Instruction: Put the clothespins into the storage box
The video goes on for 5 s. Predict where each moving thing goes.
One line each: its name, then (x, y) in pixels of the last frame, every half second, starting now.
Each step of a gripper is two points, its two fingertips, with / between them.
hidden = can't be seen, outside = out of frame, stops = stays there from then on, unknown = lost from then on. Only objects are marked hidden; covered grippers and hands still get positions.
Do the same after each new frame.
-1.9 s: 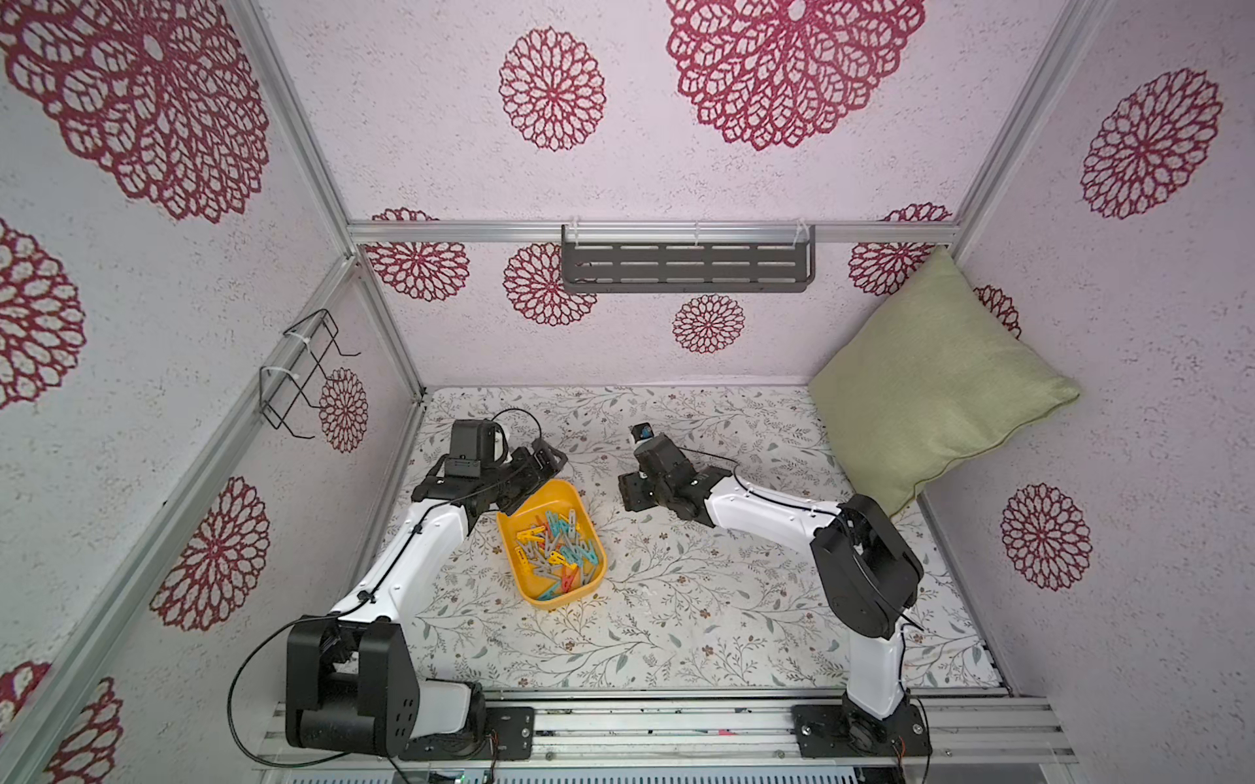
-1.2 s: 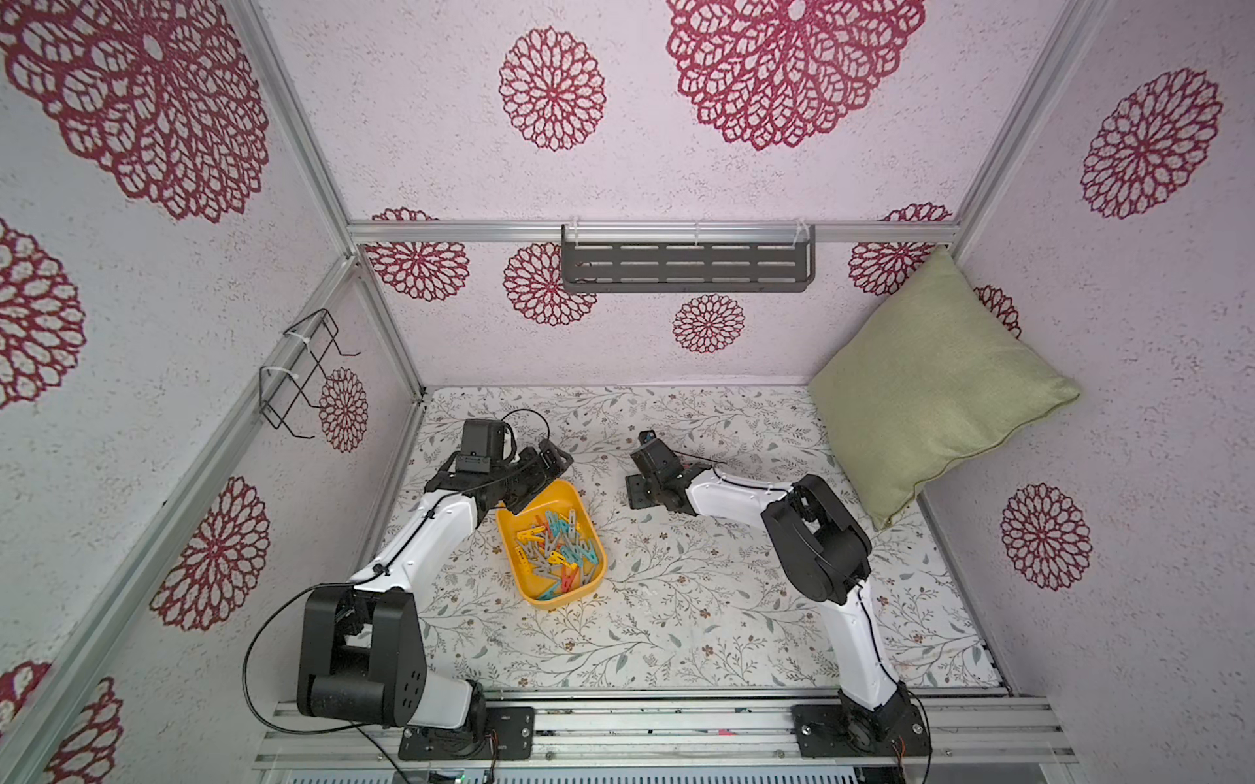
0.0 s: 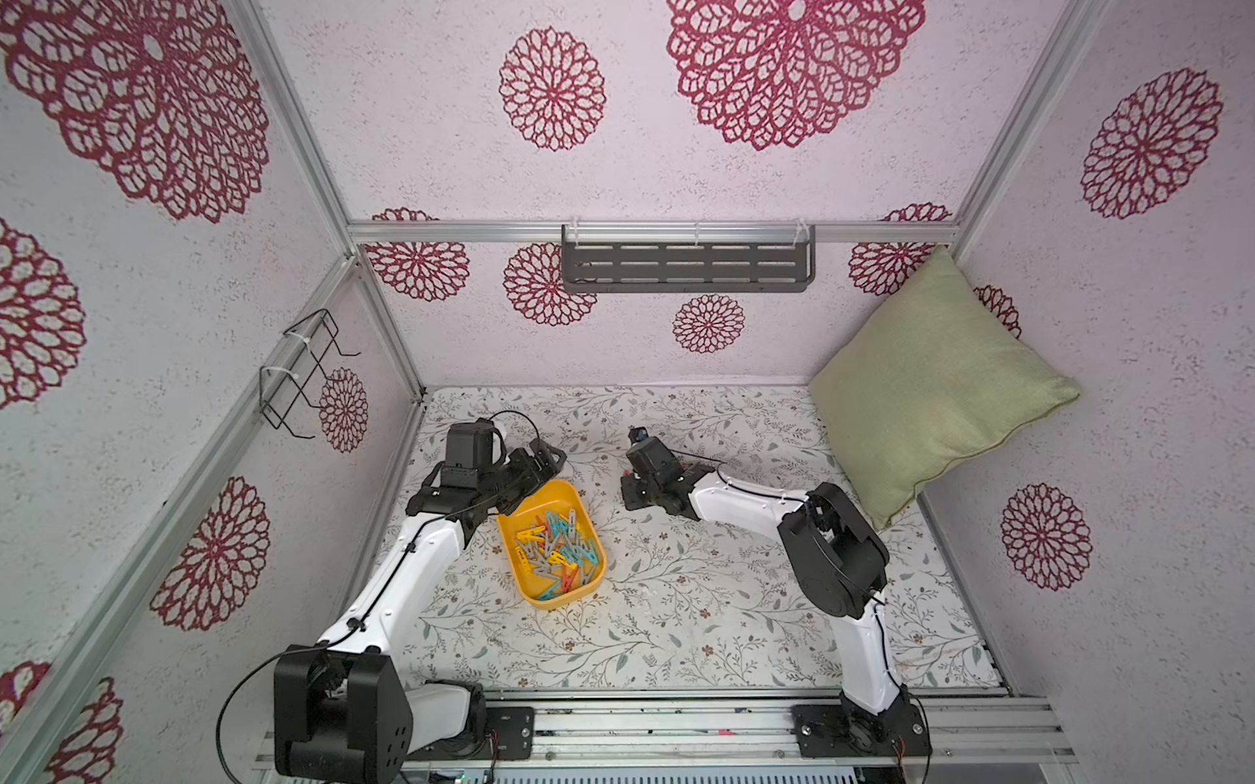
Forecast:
red clothespin: (627, 472) (549, 490) (545, 506) (541, 521) stops
robot's left gripper: (530, 484)/(563, 455) (492, 512)/(522, 478) (520, 510)/(552, 478) (543, 496)/(576, 467) (546, 493)/(579, 464) (547, 492)/(580, 464) (548, 494)/(581, 466) (549, 493)/(582, 465) (547, 492)/(580, 464) (527, 492)/(561, 463) (486, 520)/(518, 486)
robot's right gripper: (631, 488)/(632, 487) (555, 497)/(559, 495) (579, 502)/(599, 494) (672, 467)/(702, 469) (677, 473)/(708, 477) (669, 454)/(699, 459) (668, 443)/(691, 446) (677, 446)/(687, 447) (683, 449)/(688, 450) (657, 452)/(662, 452) (578, 485)/(583, 483)

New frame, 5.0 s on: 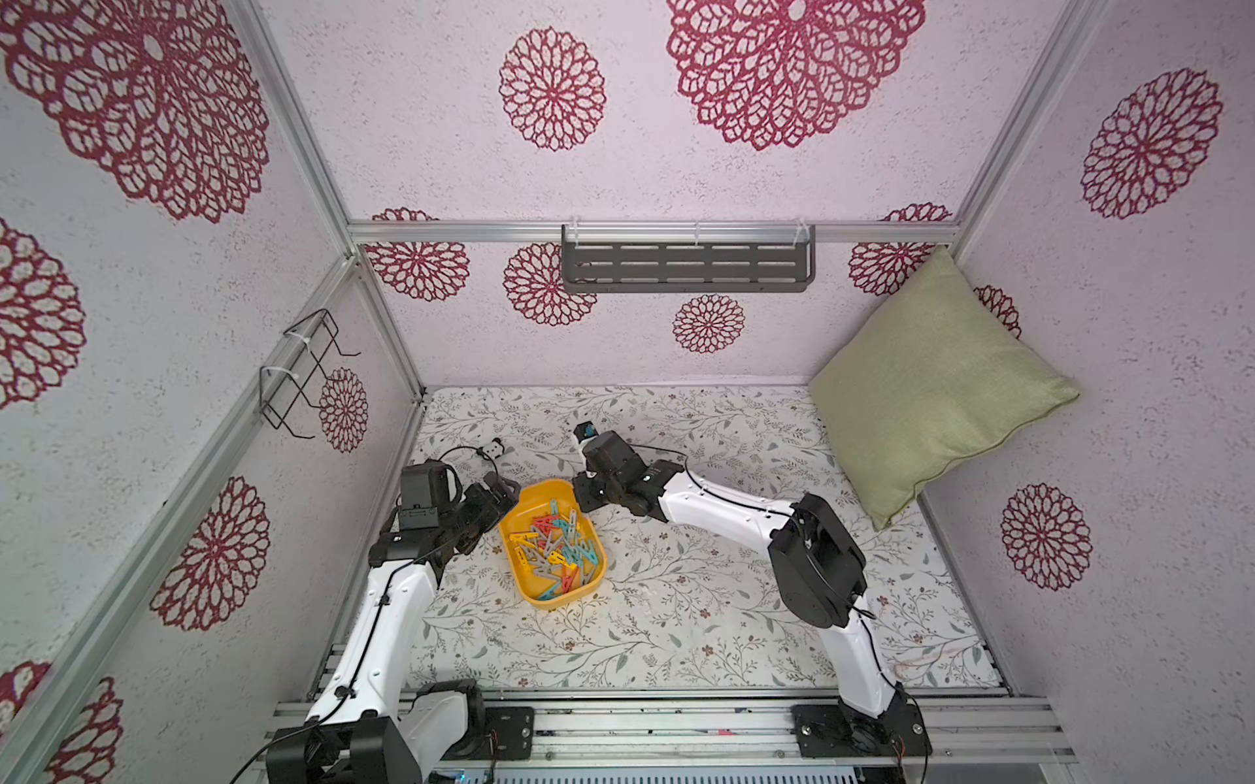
red clothespin: hidden hidden (671, 484) (675, 486) (675, 486) (671, 488) (590, 496) (533, 514) (524, 523) stops
robot's left gripper: (486, 520)/(518, 486) (496, 524)/(527, 489) (545, 508)/(578, 479) (561, 503)/(595, 476) (561, 504)/(595, 477) (551, 494)/(586, 468) (501, 509)/(534, 477) (478, 534)/(511, 499) (447, 491)/(497, 465) (412, 445)/(474, 424) (414, 507)/(468, 488)
robot's right gripper: (578, 485)/(583, 483) (569, 493)/(590, 485) (656, 462)/(679, 459) (663, 473)/(678, 471) (666, 472)/(673, 471) (661, 474)/(664, 473) (582, 474)/(584, 473) (528, 495)/(552, 483) (596, 465)/(639, 448) (708, 438)/(760, 424) (783, 470)/(837, 470)

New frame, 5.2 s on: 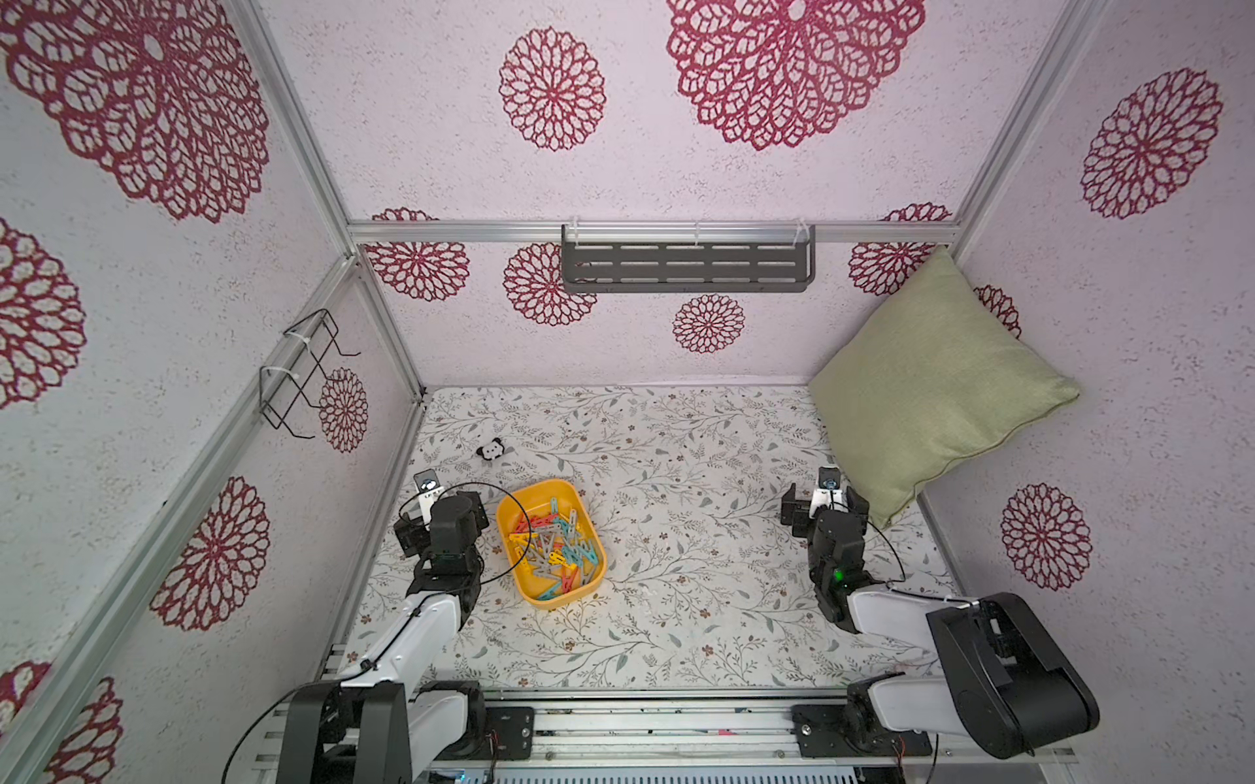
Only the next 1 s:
robot's left gripper: (405, 518)/(458, 496) (423, 502)/(473, 485) (420, 492)/(470, 475)

